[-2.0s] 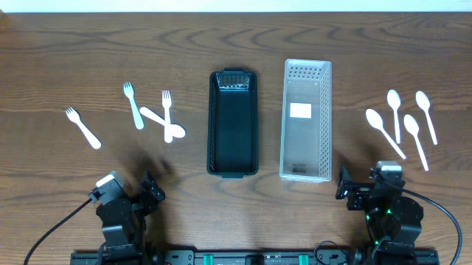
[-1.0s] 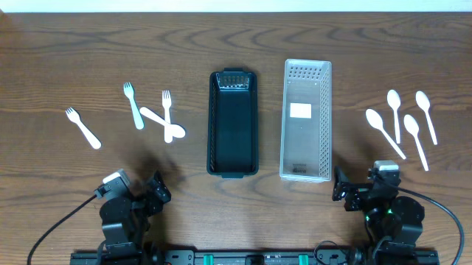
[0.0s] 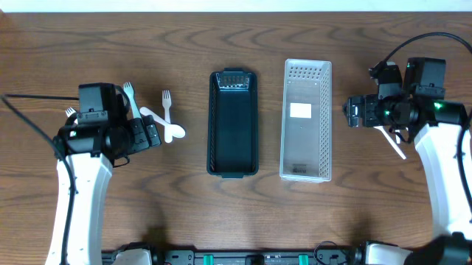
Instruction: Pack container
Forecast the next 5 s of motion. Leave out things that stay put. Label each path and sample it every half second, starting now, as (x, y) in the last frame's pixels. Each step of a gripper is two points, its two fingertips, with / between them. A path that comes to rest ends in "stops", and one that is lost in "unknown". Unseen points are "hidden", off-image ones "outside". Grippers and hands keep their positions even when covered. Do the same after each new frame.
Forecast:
white plastic spoon: (385, 132) (385, 132) (385, 132) (372, 120) (349, 100) (327, 80) (299, 107) (297, 122) stops
white plastic spoon: (395, 115) (395, 115) (395, 115) (395, 115) (395, 115) (395, 115) (395, 115) hidden (395, 115) (395, 115) (379, 106)
robot's right gripper: (346, 109)/(382, 107) (368, 123)/(402, 118) (368, 128)/(392, 125) (374, 128)/(382, 128) (378, 133)/(378, 133) (333, 70)/(333, 70) (298, 109)/(298, 109) (336, 79)/(360, 83) (398, 98)/(417, 105) (386, 110)/(400, 115) (390, 117)/(390, 117)

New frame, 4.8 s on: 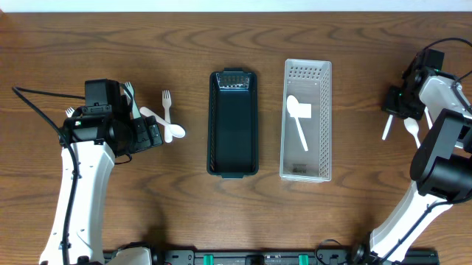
white plastic spoon: (391, 114) (360, 95) (326, 99) (303, 124) (304, 125) (304, 125) (304, 125) (304, 125) (304, 125) (304, 125) (312, 128)
white plastic spoon: (416, 141) hidden hidden (416, 141) (416, 141) (416, 141) (412, 141) (407, 140) (393, 123) (323, 102) (313, 136)
robot's right gripper: (391, 112)/(392, 112) (380, 99)/(380, 99) (304, 100)/(304, 100) (304, 97)/(335, 98) (399, 107)/(433, 117) (398, 131)/(423, 138) (406, 133)/(429, 138) (413, 142)/(417, 143) (391, 125)/(391, 125) (317, 94)/(317, 94) (315, 91)/(344, 93)

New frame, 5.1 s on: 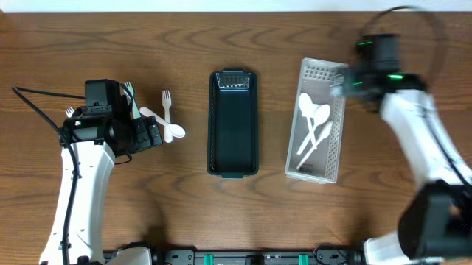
white plastic spoon: hidden (427, 116) (427, 116) (423, 116) (397, 96) (347, 88) (318, 118) (300, 137) stops
robot's left gripper: (120, 147)/(156, 136) (120, 147)/(156, 136) (120, 147)/(156, 136) (120, 147)/(156, 136) (120, 147)/(156, 136) (120, 147)/(156, 136) (120, 147)/(156, 136) (121, 147)/(157, 135) (93, 140)/(124, 119) (70, 156)/(92, 134) (78, 150)/(92, 138)
robot's right gripper: (345, 77)/(378, 81) (422, 105)/(452, 113) (417, 117)/(438, 121) (419, 123)/(423, 124) (402, 118)/(403, 119) (342, 98)/(343, 98) (317, 104)/(341, 108) (403, 97)/(434, 115) (405, 111)/(435, 132) (405, 113)/(434, 134) (399, 122)/(429, 144)

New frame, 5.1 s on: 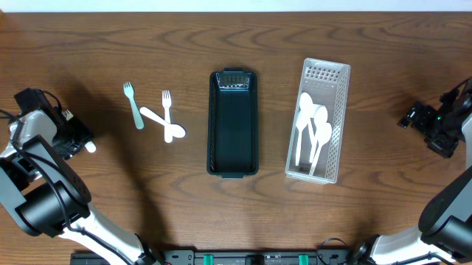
white plastic fork: (79, 131) (93, 127) (144, 110) (206, 109) (235, 125) (237, 132) stops
mint green plastic fork: (133, 105) (133, 105) hidden (133, 105) (133, 105) (133, 105) (133, 105) (133, 105) (133, 107) (134, 118) (136, 154)
robot's left gripper: (78, 149)/(91, 138) (83, 145)/(87, 142) (110, 121)/(116, 119) (209, 128)/(214, 129) (218, 132)/(241, 136) (140, 107)/(172, 102) (108, 109)/(134, 99) (120, 98)/(139, 92) (127, 104)/(137, 100) (132, 117)/(133, 117) (149, 105)/(150, 105)

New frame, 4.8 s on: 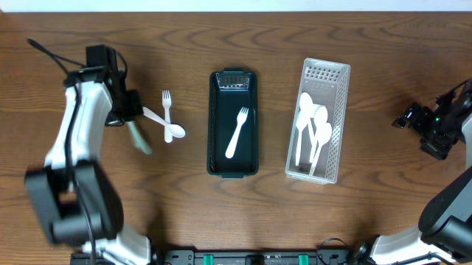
mint green plastic fork: (135, 132) (139, 188) (139, 199) (139, 199) (139, 199) (138, 202) (143, 193) (177, 157) (215, 135) (222, 142) (228, 147)
robot's left gripper: (129, 116)/(131, 116) (171, 113)/(176, 113) (142, 154)/(152, 147) (126, 178)/(138, 175) (136, 180)/(148, 180) (142, 181)/(153, 182) (147, 170)/(150, 171) (165, 126)/(168, 126) (218, 110)/(221, 110) (223, 118)/(237, 119) (151, 95)/(190, 91)

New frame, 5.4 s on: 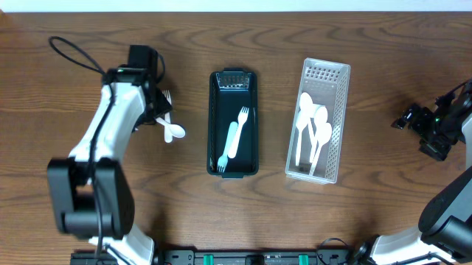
white plastic spoon: (163, 123) (164, 123) (165, 124) (169, 124) (170, 126) (169, 126) (168, 127) (167, 125) (179, 127) (201, 132) (215, 135)
robot's left gripper: (136, 125)/(158, 112) (153, 129)/(163, 112) (155, 123)/(157, 118) (166, 125)/(166, 124) (145, 118)/(159, 103) (155, 130)/(163, 118) (159, 126)/(161, 124) (161, 129)/(162, 128) (195, 108)/(196, 108) (212, 119)/(212, 119) (214, 123)/(214, 123)

